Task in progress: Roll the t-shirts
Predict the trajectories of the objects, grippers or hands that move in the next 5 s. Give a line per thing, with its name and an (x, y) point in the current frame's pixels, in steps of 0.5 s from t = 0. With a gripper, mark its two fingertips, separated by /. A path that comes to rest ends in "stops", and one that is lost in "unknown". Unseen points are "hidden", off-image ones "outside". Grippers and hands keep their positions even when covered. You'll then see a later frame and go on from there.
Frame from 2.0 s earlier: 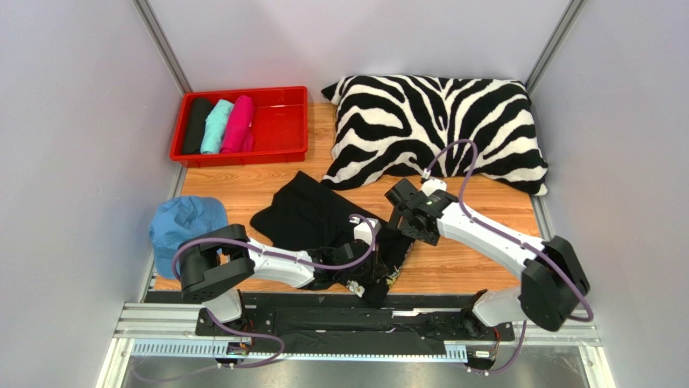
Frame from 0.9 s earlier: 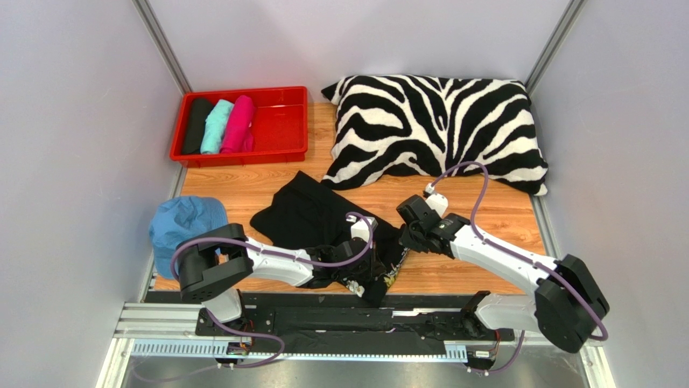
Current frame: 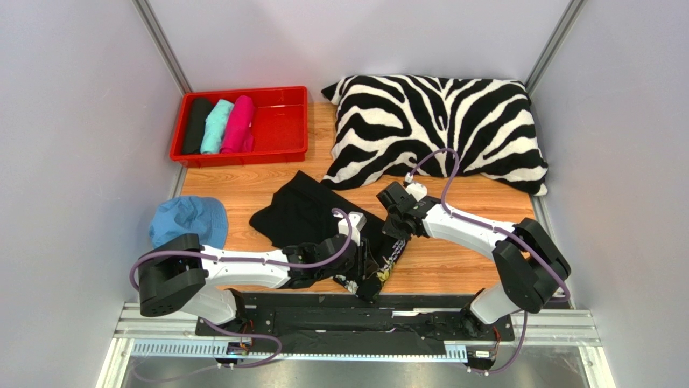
robot's left gripper: (370, 265)/(377, 267) (369, 273)/(381, 278) (365, 276)/(380, 286) (368, 279)/(378, 287) (368, 281)/(373, 285) (370, 282)/(375, 284) (370, 281)/(374, 283) (373, 268)/(388, 277) (375, 267)/(390, 278) (380, 272)/(380, 272) (373, 272)/(373, 272)
robot's right gripper: (389, 233)/(389, 233) (385, 233)/(385, 233) (383, 234)/(383, 234) (384, 234)/(384, 234) (387, 221)/(401, 226) (400, 240)/(411, 244) (395, 242)/(401, 244) (391, 239)/(395, 241) (390, 240)/(395, 242) (382, 232)/(403, 240) (391, 237)/(412, 247)

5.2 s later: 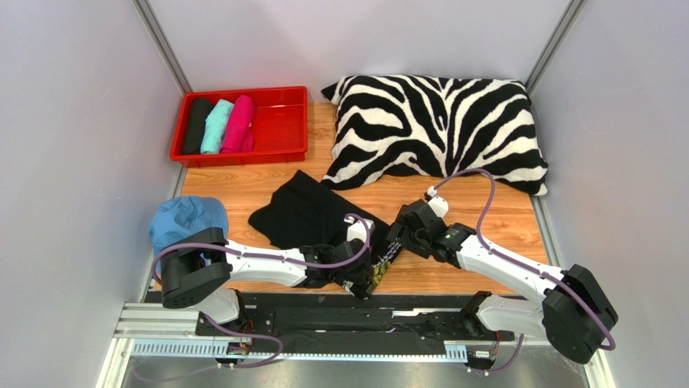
robot's left gripper: (372, 272)/(372, 272) (372, 272)/(372, 272) (368, 267)/(380, 272) (382, 265)/(398, 278) (375, 274)/(390, 289) (378, 282)/(383, 286) (375, 281)/(375, 281) (375, 282)/(375, 282) (376, 285)/(376, 285) (370, 278)/(385, 287) (373, 267)/(390, 280)
robot's right gripper: (388, 236)/(408, 246) (387, 237)/(397, 241) (397, 239)/(398, 239) (403, 242)/(403, 242) (403, 242)/(403, 242) (402, 242)/(404, 243) (388, 228)/(415, 238) (391, 235)/(414, 246) (391, 237)/(400, 242) (400, 240)/(401, 241) (402, 243)/(403, 243)

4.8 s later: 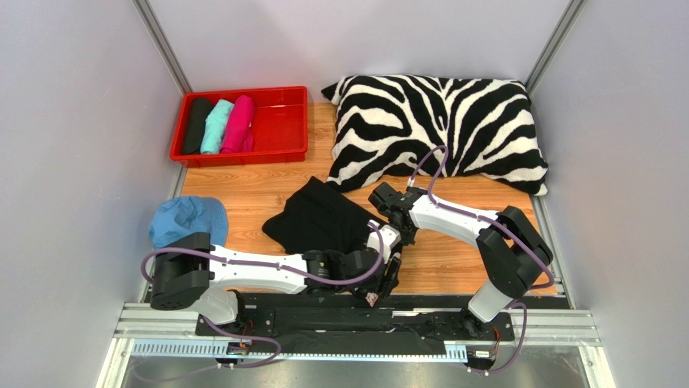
robot's left gripper: (380, 269)/(397, 281) (371, 268)/(382, 276) (378, 275)/(378, 275) (379, 276)/(379, 276) (379, 279)/(379, 279) (371, 272)/(382, 276) (370, 268)/(387, 280) (370, 271)/(385, 285) (369, 275)/(379, 284) (366, 277)/(366, 277) (368, 276)/(368, 276)
robot's right gripper: (400, 241)/(401, 241) (402, 243)/(403, 243) (393, 229)/(421, 242) (394, 237)/(418, 250) (393, 242)/(401, 246) (398, 244)/(400, 245) (397, 244)/(399, 244) (397, 244)/(399, 245) (396, 244)/(399, 245) (383, 231)/(410, 239) (387, 232)/(411, 242)

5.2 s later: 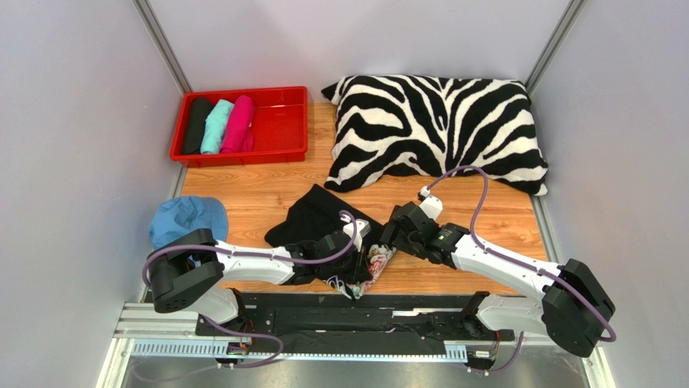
black printed t-shirt: (332, 240) (334, 244) (334, 244) (336, 245) (339, 246) (343, 246) (343, 244) (343, 244) (342, 246) stops
robot's left gripper: (371, 277)/(371, 277) (374, 279)/(374, 279) (375, 280)/(375, 280) (376, 282)/(376, 282) (370, 279)/(379, 283) (380, 265)/(394, 279) (380, 269)/(392, 283) (382, 280)/(382, 280) stops
robot's right gripper: (382, 235)/(406, 245) (379, 237)/(401, 246) (382, 237)/(406, 245) (386, 242)/(404, 248) (397, 244)/(399, 245) (403, 246)/(405, 246) (404, 246)/(406, 247) (394, 243)/(415, 248) (390, 224)/(417, 236) (385, 239)/(410, 250) (396, 245)/(398, 246)

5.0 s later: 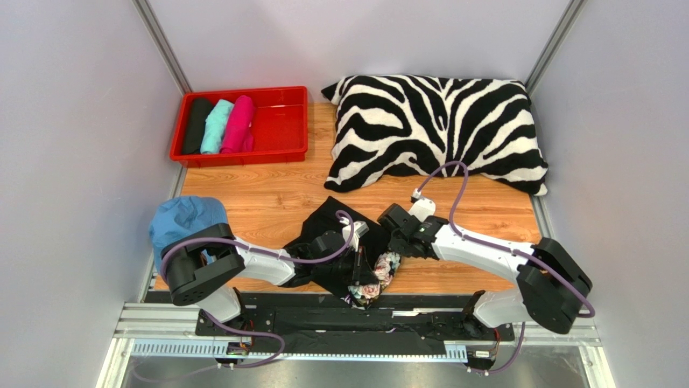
robot's left gripper: (377, 281)/(377, 282) (364, 271)/(377, 279) (368, 269)/(387, 285) (362, 272)/(376, 286) (364, 276)/(364, 276) (361, 275)/(361, 275) (366, 276)/(366, 276) (366, 276)/(366, 276) (352, 272)/(364, 276) (353, 264)/(370, 275) (365, 269)/(379, 282)
robot's right gripper: (396, 245)/(398, 246) (396, 245)/(398, 245) (395, 244)/(397, 245) (395, 245)/(397, 245) (386, 241)/(411, 247) (390, 234)/(415, 244) (381, 238)/(404, 247) (381, 238)/(390, 242) (384, 238)/(384, 239) stops

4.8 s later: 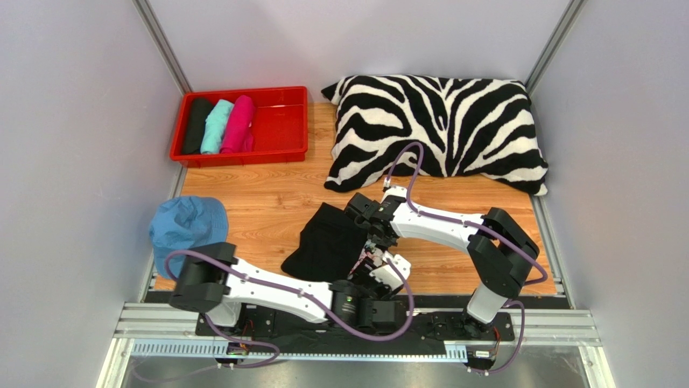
black printed t-shirt: (336, 251) (337, 249) (337, 247) (334, 248) (330, 254) (328, 259) (336, 261) (349, 262) (354, 262) stops
robot's left gripper: (362, 268)/(379, 280) (358, 272)/(371, 284) (356, 275)/(357, 275) (349, 278)/(349, 278) (345, 281)/(345, 281) (344, 282)/(344, 282) (344, 275)/(352, 275) (339, 256)/(340, 256) (347, 240)/(350, 239) (320, 228)/(331, 226) (336, 262)/(356, 271)
robot's right gripper: (385, 239)/(385, 239) (384, 239)/(385, 239) (383, 239)/(385, 240) (376, 224)/(400, 232) (368, 236)/(393, 243) (360, 241)/(380, 246) (373, 242)/(378, 243) (390, 243)/(395, 244) stops

